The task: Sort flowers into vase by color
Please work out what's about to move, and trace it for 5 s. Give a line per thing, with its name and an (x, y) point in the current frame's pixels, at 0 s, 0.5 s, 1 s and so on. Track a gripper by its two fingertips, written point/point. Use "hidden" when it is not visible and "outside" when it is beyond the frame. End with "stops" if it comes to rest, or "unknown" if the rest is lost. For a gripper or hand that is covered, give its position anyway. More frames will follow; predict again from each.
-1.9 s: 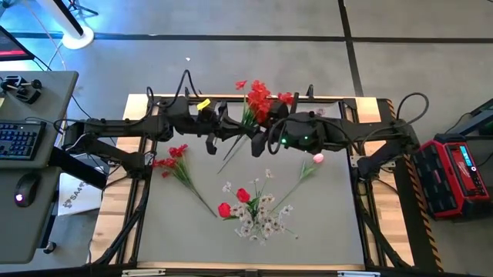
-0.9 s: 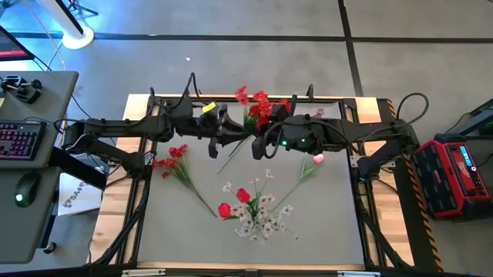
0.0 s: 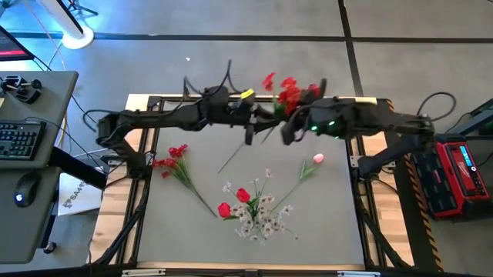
red flower bunch: (286, 102) (320, 90) (329, 84) (338, 77) (347, 71) (347, 73) (346, 75) (346, 75) (347, 74) (340, 77) (333, 81)
robot's left gripper: (278, 117)/(278, 122) (293, 102)/(294, 107) (276, 89)/(276, 95) stops
robot's right gripper: (275, 113)/(275, 113) (310, 100)/(310, 100) (327, 80)/(327, 80) (328, 80)/(328, 80) (336, 77)/(336, 77) (340, 74)/(340, 74) (336, 81)/(336, 81) (333, 83)/(333, 83) (335, 80)/(335, 80) (334, 87)/(334, 87) (327, 91)/(328, 91)

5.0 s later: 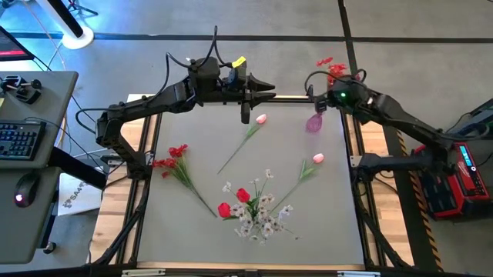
red flower bunch: (333, 81) (320, 93) (316, 95) stops
robot's left gripper: (274, 89)/(275, 94) (274, 89)/(275, 94) (274, 88)/(275, 94) (274, 89)/(275, 94) (275, 88)/(275, 94) (273, 86)/(274, 91) (236, 121)/(239, 125) (200, 146)/(204, 148) (193, 186)/(198, 185) (188, 193)/(194, 192) (187, 193)/(199, 190)
robot's right gripper: (327, 91)/(328, 91) (314, 103)/(321, 102) (313, 105)/(324, 104) (321, 102)/(332, 99) (320, 95)/(329, 91) (315, 97)/(324, 95) (306, 101)/(316, 100) (304, 100)/(315, 98) (300, 103)/(311, 101) (292, 112)/(302, 109) (292, 112)/(302, 109)

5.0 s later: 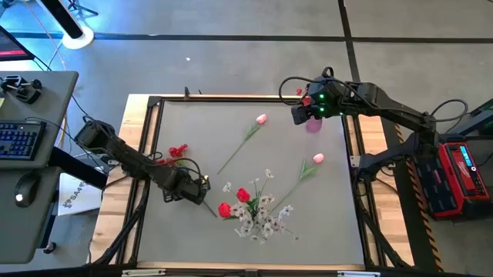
red flower bunch: (180, 171) (180, 170) (201, 154) (216, 122) (221, 92) (243, 86) (257, 89) (263, 86) (286, 75) (306, 83) (345, 80)
robot's left gripper: (187, 193)/(199, 190) (192, 191)/(198, 190) (202, 186)/(202, 186) (210, 155)/(210, 156) (219, 133)/(219, 133) (239, 128)/(239, 128) (247, 132)/(247, 132) (240, 123)/(239, 130) (209, 112)/(208, 124) (212, 114)/(212, 127) (221, 118)/(221, 130)
robot's right gripper: (292, 112)/(302, 109) (294, 108)/(304, 105) (293, 109)/(303, 106) (283, 111)/(292, 108) (265, 117)/(271, 111) (244, 126)/(247, 117) (244, 121)/(246, 115) (249, 115)/(249, 115) (273, 98)/(273, 98) (293, 103)/(293, 103) (336, 103)/(336, 103)

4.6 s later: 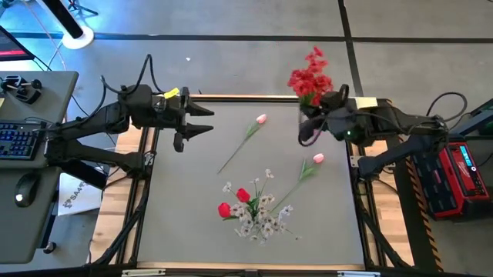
red flower bunch: (310, 85) (354, 79) (379, 70) (375, 71) (372, 70) (370, 69) (366, 70) (365, 72) (377, 75) (392, 84) (392, 89)
robot's left gripper: (214, 115)/(213, 127) (224, 119)/(223, 131) (225, 105)/(228, 115) (210, 95)/(213, 108) (207, 100)/(208, 113) (198, 114)/(196, 126) stops
robot's right gripper: (301, 106)/(301, 106) (343, 101)/(343, 101) (360, 93)/(360, 93) (357, 95)/(357, 95) (352, 96)/(352, 96) (352, 92)/(352, 92) (346, 95)/(346, 95) (347, 94)/(347, 94) (359, 87)/(359, 87) (369, 94)/(369, 94) (366, 96)/(366, 96)

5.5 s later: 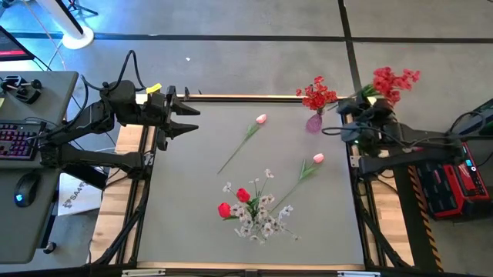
red flower bunch: (383, 88) (359, 89) (348, 93) (346, 93) (341, 94) (339, 96) (340, 97) (341, 98) (341, 99) stops
robot's right gripper: (360, 92)/(360, 92) (342, 94)/(342, 94) (333, 99)/(334, 99) (324, 101)/(332, 102) (318, 109)/(324, 109) (330, 97)/(336, 97) (326, 107)/(326, 107) (323, 114)/(323, 114) (324, 122)/(327, 122) (331, 120)/(338, 117) (323, 116)/(329, 111)

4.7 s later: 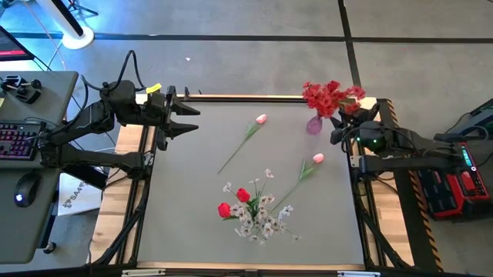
robot's left gripper: (200, 114)/(199, 126) (200, 114)/(199, 126) (200, 114)/(199, 126) (200, 114)/(199, 126) (200, 114)/(199, 126) (200, 114)/(199, 126) (200, 112)/(199, 126) (204, 103)/(203, 116) (220, 99)/(217, 107) (208, 86)/(207, 94) (218, 83)/(222, 90)
robot's right gripper: (330, 116)/(337, 112) (326, 110)/(332, 106) (324, 105)/(327, 103) (329, 108)/(329, 108) (332, 103)/(334, 102) (338, 93)/(342, 89) (330, 105)/(331, 101) (311, 121)/(310, 118) (306, 123)/(306, 121) (306, 126)/(306, 123) (308, 140)/(309, 137)

